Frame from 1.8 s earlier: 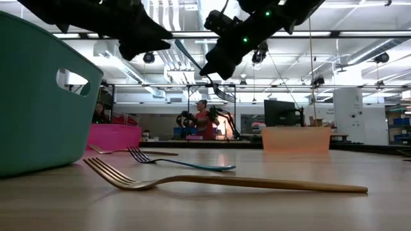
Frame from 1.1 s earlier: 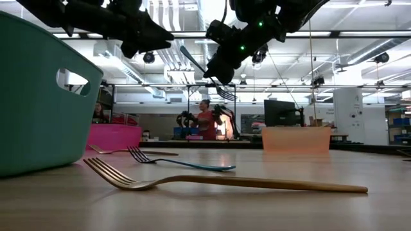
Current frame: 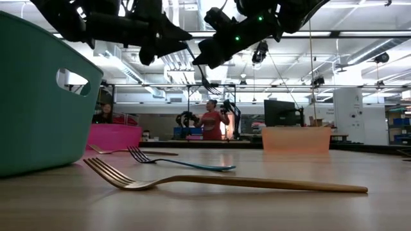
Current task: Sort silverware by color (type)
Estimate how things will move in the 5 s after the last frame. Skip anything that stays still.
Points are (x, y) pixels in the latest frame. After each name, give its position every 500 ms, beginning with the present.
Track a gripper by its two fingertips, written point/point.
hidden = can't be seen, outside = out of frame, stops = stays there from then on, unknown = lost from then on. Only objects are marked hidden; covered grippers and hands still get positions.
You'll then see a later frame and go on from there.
blue fork: (199, 67) (197, 65) (195, 93) (193, 121) (191, 149) (191, 149) (191, 149) (191, 149) (191, 149) (188, 105) (136, 54)
robot's left gripper: (186, 45)/(190, 37) (189, 37)/(192, 29) (187, 40)/(189, 37) (187, 41)/(187, 41) (185, 53)/(185, 53) (189, 97)/(189, 97) (189, 135)/(189, 135) (188, 143)/(189, 142) (184, 157)/(184, 158) (189, 112)/(189, 112) (149, 51)/(149, 51)
robot's right gripper: (195, 62)/(195, 62) (194, 63)/(194, 63) (193, 67)/(193, 67) (194, 70)/(194, 70) (200, 75)/(203, 73) (231, 79)/(233, 78) (237, 90)/(239, 90) (237, 90)/(238, 90) (237, 90)/(238, 90) (238, 92)/(239, 91) (240, 94)/(241, 94)

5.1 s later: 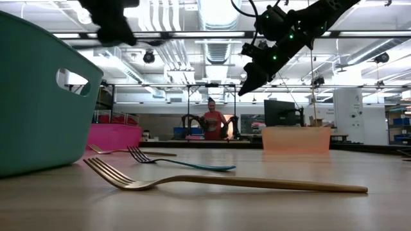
blue fork: (123, 44) (61, 39) hidden hidden hidden hidden hidden hidden hidden hidden hidden
robot's left gripper: (134, 45)/(134, 45) (33, 29)/(33, 29) outside outside outside outside (11, 96)/(3, 95) (106, 36)/(106, 36) (143, 20)/(143, 20) (167, 47)/(167, 47) (167, 48)/(167, 48)
robot's right gripper: (239, 94)/(240, 94) (232, 92)/(232, 90) (229, 84)/(230, 82) (234, 88)/(235, 87) (234, 88)/(234, 87) (234, 88)/(234, 87) (234, 91)/(235, 91) (249, 99)/(250, 99) (284, 105)/(285, 107) (391, 110)/(392, 112) outside

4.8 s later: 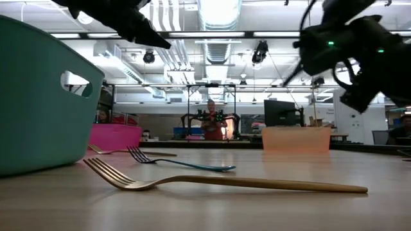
silver fork: (408, 154) (408, 156) (408, 159) (407, 161) (401, 165) (397, 165) stops
robot's left gripper: (168, 46)/(168, 46) (167, 48)/(167, 48) (167, 48)/(167, 48) (167, 48)/(167, 48) (167, 48)/(167, 48) (167, 48)/(167, 48) (167, 49)/(167, 49) (166, 51)/(166, 51) (178, 60)/(178, 60) (187, 57)/(187, 57) (191, 49)/(191, 49)
robot's right gripper: outside outside outside outside (399, 155)/(399, 155) (347, 120)/(347, 120) (268, 80)/(268, 80) (225, 44)/(226, 44) (221, 43)/(221, 43) (227, 55)/(227, 55) (251, 63)/(251, 63)

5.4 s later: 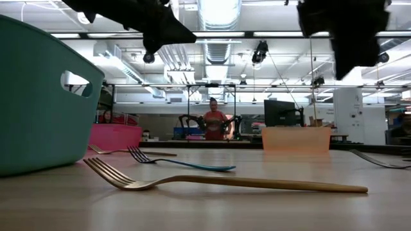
silver fork: (397, 165) (397, 165) (397, 165) (396, 165) (395, 165) (314, 107) (228, 56) (210, 50) (200, 47) (199, 39) (194, 29)
robot's left gripper: (193, 38)/(193, 38) (190, 36)/(190, 36) (184, 20)/(184, 20) (179, 22)/(179, 22) (179, 22)/(179, 22) (179, 22)/(179, 22) (181, 23)/(181, 23) (184, 54)/(187, 49) (195, 55)/(199, 50) (201, 49)/(201, 49) (196, 30)/(196, 30)
robot's right gripper: (339, 76)/(339, 76) (410, 100)/outside (406, 134)/outside outside outside (303, 102)/(303, 102) (223, 53)/(223, 53) (201, 43)/(201, 43) (201, 39)/(201, 39) (201, 37)/(201, 37) (200, 27)/(201, 36)

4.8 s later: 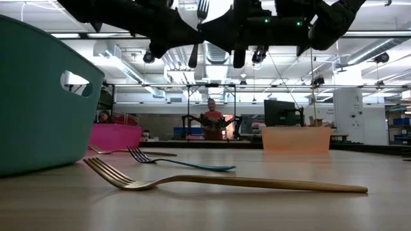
silver fork: (198, 31) (189, 24) (189, 24) (190, 24) (195, 50) (195, 59) (194, 61) (194, 61) (161, 73) (140, 85) (126, 96)
robot's left gripper: (201, 38)/(201, 38) (191, 30)/(191, 30) (191, 32)/(191, 32) (192, 34)/(192, 33) (185, 46)/(188, 43) (191, 52)/(196, 51) (196, 57)/(198, 57) (198, 56)/(198, 56) (176, 65)/(176, 65) (124, 93)/(124, 93) (115, 99)/(115, 99)
robot's right gripper: (199, 31)/(200, 36) (199, 7)/(198, 20) outside (193, 1)/(193, 1) (202, 34)/(202, 34) (199, 45)/(199, 45) (200, 44)/(200, 44) (198, 44)/(201, 46) (208, 49)/(215, 52) (228, 67)/(233, 67) (241, 84)/(245, 82)

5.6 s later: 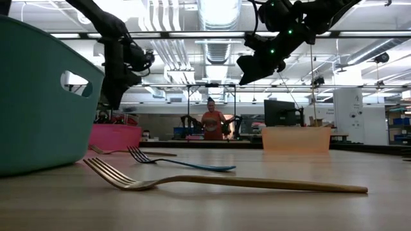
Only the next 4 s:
robot's left gripper: (115, 107)/(115, 107) (111, 121)/(111, 121) (109, 124)/(110, 125) (123, 116)/(125, 116) (162, 72)/(162, 71) (153, 62)/(153, 61) (153, 61)/(153, 60) (147, 46)/(147, 44) (138, 33)/(137, 31)
robot's right gripper: (241, 84)/(245, 83) (241, 84)/(245, 83) (241, 84)/(245, 83) (241, 85)/(246, 84) (229, 83)/(233, 88) (243, 60)/(248, 71) (225, 77)/(230, 86) (190, 123)/(198, 127) (166, 157)/(175, 157)

